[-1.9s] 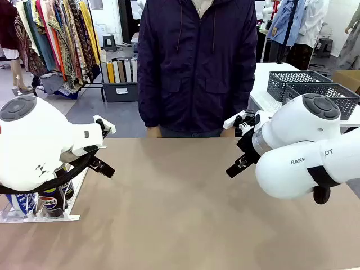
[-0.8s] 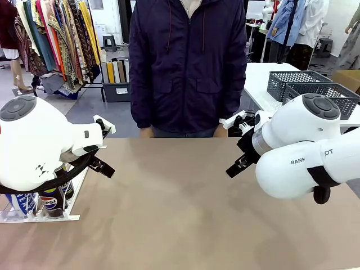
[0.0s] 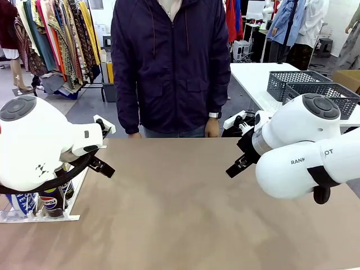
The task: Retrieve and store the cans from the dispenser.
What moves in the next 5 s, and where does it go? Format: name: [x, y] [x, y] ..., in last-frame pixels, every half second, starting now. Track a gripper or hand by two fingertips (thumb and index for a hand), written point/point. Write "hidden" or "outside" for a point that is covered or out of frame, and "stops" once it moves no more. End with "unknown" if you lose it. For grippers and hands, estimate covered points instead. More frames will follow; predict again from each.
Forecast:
dark gray plastic basket: [321, 101] [321, 101] [321, 101] [321, 101] [324, 106] [328, 125] [301, 146] [274, 167] stops
hand on the left: [142, 146]/[137, 152] [147, 146]/[143, 152] [213, 138]/[209, 145] [295, 102]/[297, 109] [302, 96]/[312, 104] [285, 106]/[293, 116] [250, 114]/[256, 123] [216, 122]/[218, 130] [191, 132]/[189, 139] [178, 137]/[174, 143] [177, 141]/[173, 148]
hand on the right: [206, 135]/[210, 140] [208, 136]/[212, 140] [247, 123]/[247, 130] [284, 83]/[282, 91] [293, 84]/[295, 90] [300, 93]/[304, 102] [283, 105]/[284, 114] [266, 118]/[264, 125] [248, 126]/[250, 133] [240, 131]/[244, 137] [242, 132]/[245, 138]
robot's left gripper: [111, 176]/[92, 164] [120, 173]/[101, 166] [10, 114]/[13, 128] outside outside outside outside outside outside outside [17, 174]/outside
robot's right gripper: [245, 160]/[227, 173] [242, 167]/[222, 169] [313, 135]/[306, 116] outside outside outside stops

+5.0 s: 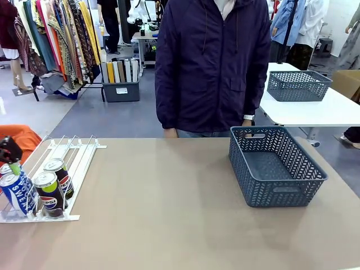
blue Pocari Sweat can: [18, 195] [18, 195] [18, 195] [18, 195] [18, 194] [16, 190] [3, 159] [0, 150] [1, 144] [48, 154] [107, 169]
blue Pocari Sweat can: [19, 184] [19, 185] [19, 185] [19, 185] [19, 185] [19, 186] [14, 194] [11, 197] stops
hand on the left: [177, 141]/[173, 148] [165, 142]/[161, 149] [151, 143]/[146, 150] [145, 145]/[140, 151] [151, 145]/[147, 152] [154, 144]/[150, 151] [158, 140]/[154, 147] [163, 138]/[159, 145] stops
hand on the right: [242, 132]/[245, 138] [233, 135]/[237, 141] [213, 137]/[217, 144] [211, 136]/[215, 143] [214, 135]/[218, 141] [217, 135]/[221, 141] [221, 137]/[225, 143] [226, 138]/[230, 144] [229, 138]/[233, 144] stops
robot's left gripper: [17, 174]/outside [29, 178]/outside [31, 179]/outside [29, 180]/outside [25, 184]/[3, 190] [24, 181]/[2, 188] outside outside outside [120, 116]/[104, 114] [181, 161]/[167, 155]

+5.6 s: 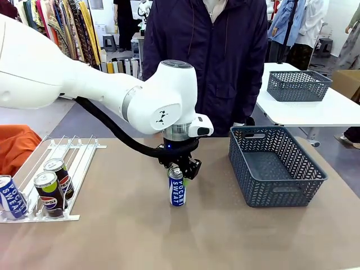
blue Pocari Sweat can: [177, 186] [177, 186] [177, 186] [177, 186] [184, 181] [219, 154] [261, 148] [269, 148] stops
hand on the left: [164, 140]/[159, 147] [164, 140]/[159, 147] [166, 139]/[162, 146] [187, 126]/[186, 133] [196, 135]/[195, 142] [211, 135]/[227, 129] [254, 136]/[272, 138] [245, 114]/[251, 117] [185, 134]/[182, 138] [181, 138]/[177, 144] [174, 137]/[170, 144]
hand on the right: [229, 138]/[233, 144] [229, 138]/[233, 144] [231, 137]/[235, 144] [235, 136]/[239, 142] [236, 133]/[240, 139] [236, 131]/[239, 138] [240, 131]/[244, 137] [246, 135]/[251, 140] [247, 136]/[251, 142] [246, 137]/[250, 143] [242, 137]/[246, 143]
robot's left gripper: [185, 183]/[172, 175] [185, 184]/[171, 175] [191, 167]/[169, 155] [140, 122]/[117, 118] [9, 103]/[0, 121] outside outside outside outside outside outside

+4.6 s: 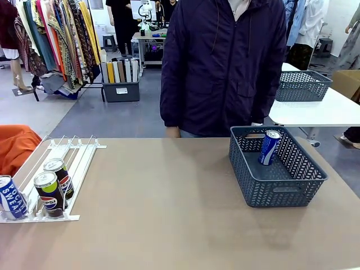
blue Pocari Sweat can: [11, 197] [11, 197] [11, 197] [11, 197] [11, 197] [11, 197] [11, 197] [7, 186] [2, 164] [0, 136] [0, 139]
hand on the left: [180, 139]/[176, 146] [172, 137]/[168, 143] [159, 140]/[155, 147] [157, 142]/[152, 149] stops
hand on the right: [246, 137]/[250, 143] [241, 137]/[245, 143] [227, 139]/[231, 145] stops
robot's left gripper: outside outside [6, 173]/outside [18, 186]/outside [21, 191]/outside [18, 193]/outside [15, 195]/outside [12, 191]/outside outside outside outside

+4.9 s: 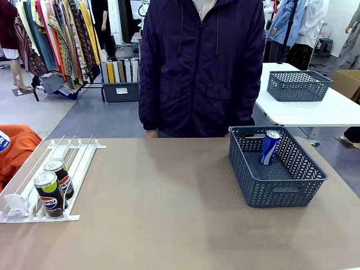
blue Pocari Sweat can: [0, 138] [44, 139] [138, 150] [180, 171] [180, 174] [180, 177] [180, 177] [180, 177] [193, 170] [255, 135] [252, 145]
hand on the left: [157, 143]/[153, 150] [157, 143]/[153, 150] [158, 143]/[153, 150] [158, 143]/[153, 150] [158, 143]/[153, 150] [158, 143]/[153, 150] [167, 135]/[164, 143] [178, 134]/[178, 143] [199, 153]/[199, 165] [254, 124]/[261, 121] [255, 130]/[263, 134]
hand on the right: [226, 139]/[229, 145] [225, 139]/[229, 145] [226, 139]/[230, 145] [226, 139]/[230, 145] [225, 139]/[229, 145] [224, 139]/[228, 145] [223, 139]/[227, 145] [223, 138]/[227, 144] [225, 135]/[229, 141] [227, 134]/[230, 140] [234, 133]/[238, 140]
robot's left gripper: outside [32, 132]/[12, 133] [156, 151]/[140, 147] [189, 178]/[175, 171] [188, 175]/[174, 170] [194, 170]/[171, 161] [164, 132]/[136, 129] [56, 102]/[38, 118] outside outside outside

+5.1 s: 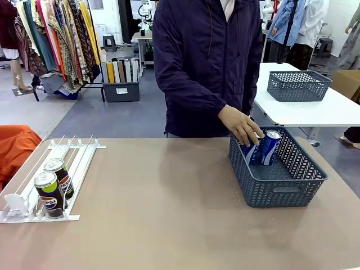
dark gray plastic basket: [274, 167] [274, 167] [274, 167] [274, 167] [275, 167] [279, 161] [295, 133] [312, 107] [320, 103] [324, 102] [324, 102]
blue Pocari Sweat can: [269, 148] [269, 148] [269, 148] [269, 148] [270, 148] [271, 143] [279, 119] [293, 100] [301, 97] [307, 97] [307, 97]
blue Pocari Sweat can: [251, 147] [251, 147] [251, 147] [251, 147] [251, 147] [254, 143] [268, 122] [292, 104] [304, 102] [310, 101] [310, 101]
black Pepsi can: [51, 195] [51, 195] [51, 195] [51, 195] [51, 195] [51, 195] [51, 195] [50, 195] [49, 194] [42, 184] [30, 170]
black Pepsi can: [60, 179] [60, 179] [60, 179] [60, 179] [60, 179] [60, 179] [60, 179] [60, 179] [60, 179] [58, 182] [55, 187]
hand on the left: [255, 131]/[263, 137] [210, 115]/[208, 121] [200, 117]/[198, 122] [210, 120]/[209, 126] [228, 125]/[227, 135] [239, 128]/[238, 146] [258, 113]/[264, 126] [294, 101]/[300, 108] [309, 100]/[313, 108] [271, 114]/[269, 124] [210, 137]/[205, 144]
hand on the right: [236, 133]/[239, 140] [243, 135]/[247, 142] [245, 136]/[249, 142] [253, 132]/[258, 138] [273, 125]/[282, 128] [273, 124]/[281, 125] [271, 104]/[277, 104] [277, 87]/[282, 88] [286, 85]/[286, 89] [274, 103]/[273, 109] [248, 132]/[250, 137]
robot's left gripper: outside outside [38, 153]/[5, 157] [47, 163]/[12, 162] [60, 166]/[28, 165] [67, 180]/[37, 180] [63, 184]/[33, 186] [63, 187]/[35, 189] [59, 190]/[39, 192] [56, 185]/[36, 186] [27, 143]/[2, 143]

